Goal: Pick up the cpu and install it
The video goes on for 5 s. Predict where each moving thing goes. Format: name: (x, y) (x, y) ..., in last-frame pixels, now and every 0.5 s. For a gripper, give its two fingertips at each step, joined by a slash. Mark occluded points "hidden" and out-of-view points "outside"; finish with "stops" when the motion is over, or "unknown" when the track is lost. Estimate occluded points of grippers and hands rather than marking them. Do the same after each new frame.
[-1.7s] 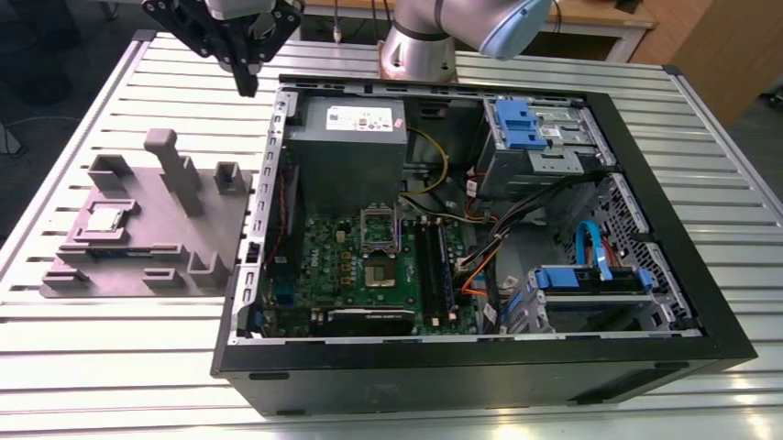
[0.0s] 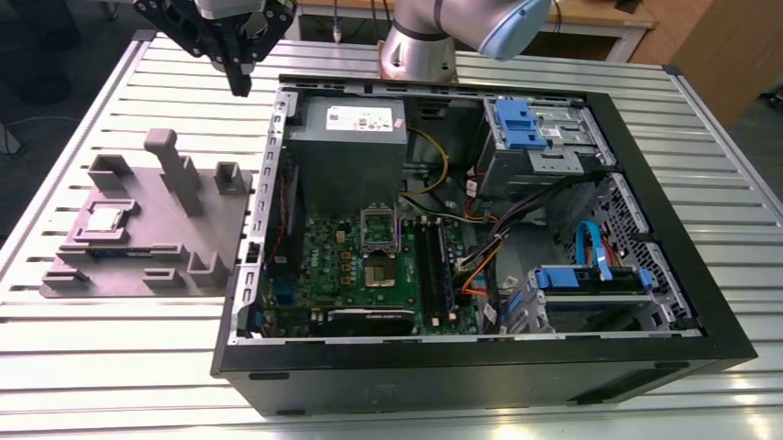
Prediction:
gripper: (245, 96)/(245, 96) (243, 96)/(242, 96) (240, 96)/(240, 96) (238, 96)/(238, 95) (237, 95)/(236, 95) (235, 95)/(235, 95) (234, 95)/(234, 95) (233, 95)/(232, 95) stops

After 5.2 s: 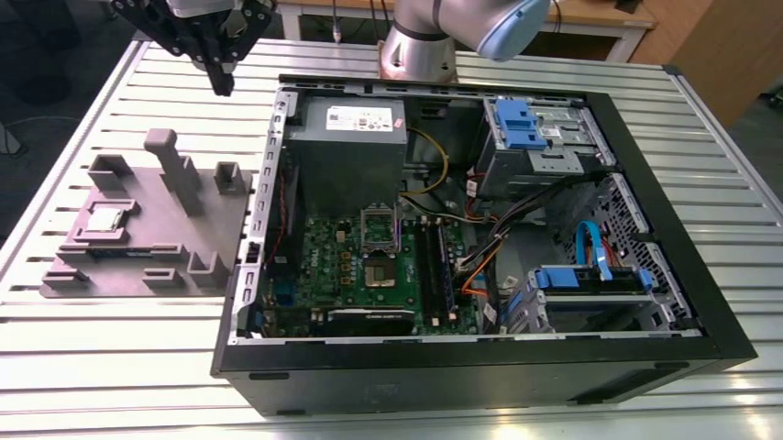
gripper: (227, 95)/(227, 95) (225, 95)/(225, 95) (223, 95)/(223, 95) (223, 95)/(223, 95) (223, 95)/(223, 95) (220, 95)/(220, 95) (216, 95)/(215, 95) stops

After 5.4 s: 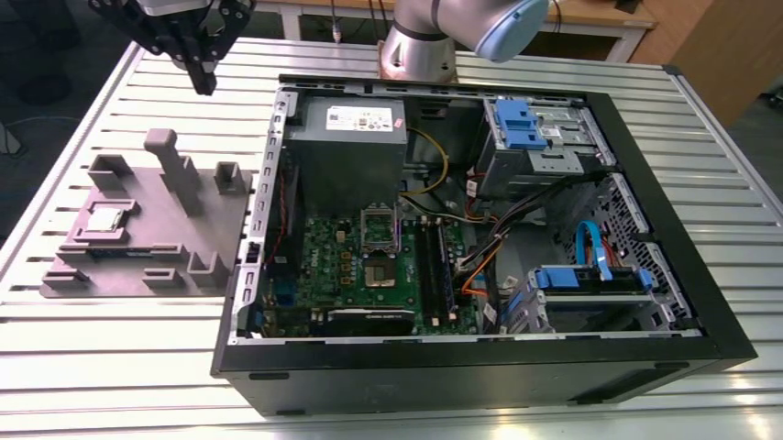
gripper: (209, 95)/(209, 95) (207, 95)/(207, 95) (205, 94)/(205, 94) (202, 94)/(202, 94) (199, 94)/(198, 94) (195, 94)/(194, 94) (191, 94)/(191, 94) (187, 94)/(187, 94) (183, 94)/(183, 94) stops

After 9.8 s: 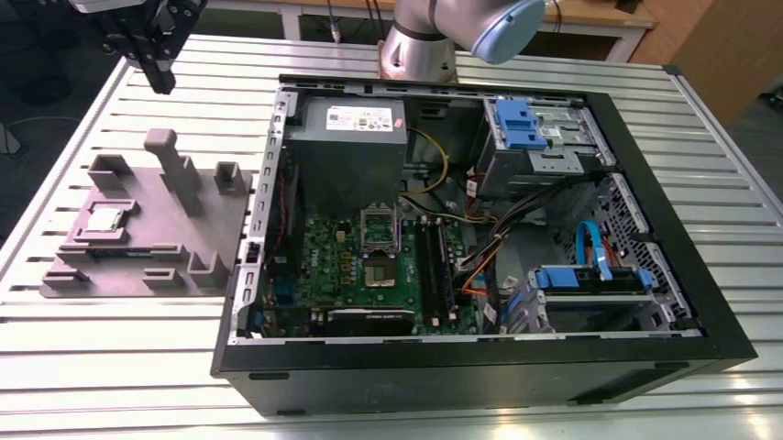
gripper: (167, 94)/(167, 94) (165, 94)/(165, 94) (163, 94)/(163, 94) (161, 94)/(161, 94) (158, 94)/(158, 94) (155, 94)/(155, 94) (152, 94)/(152, 94) (151, 94)/(151, 94) (150, 94)/(150, 94) stops

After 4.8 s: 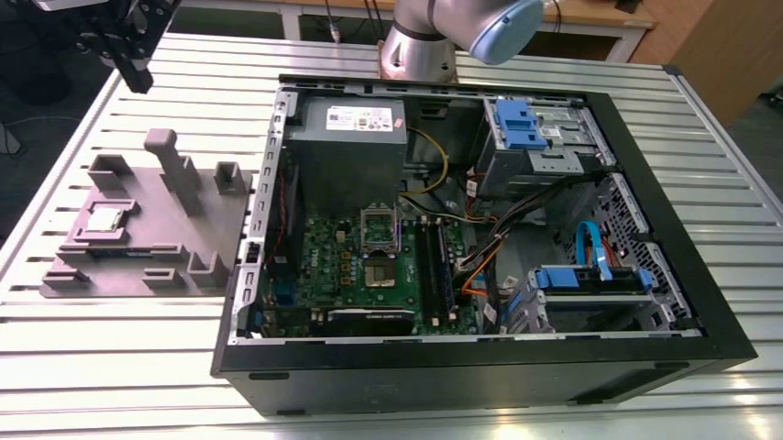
gripper: (145, 93)/(144, 93) (143, 93)/(143, 93) (142, 93)/(142, 93) (138, 93)/(138, 93) (136, 93)/(136, 93) (134, 93)/(134, 93) (132, 93)/(132, 93) (128, 93)/(128, 93) (125, 93)/(124, 93) stops

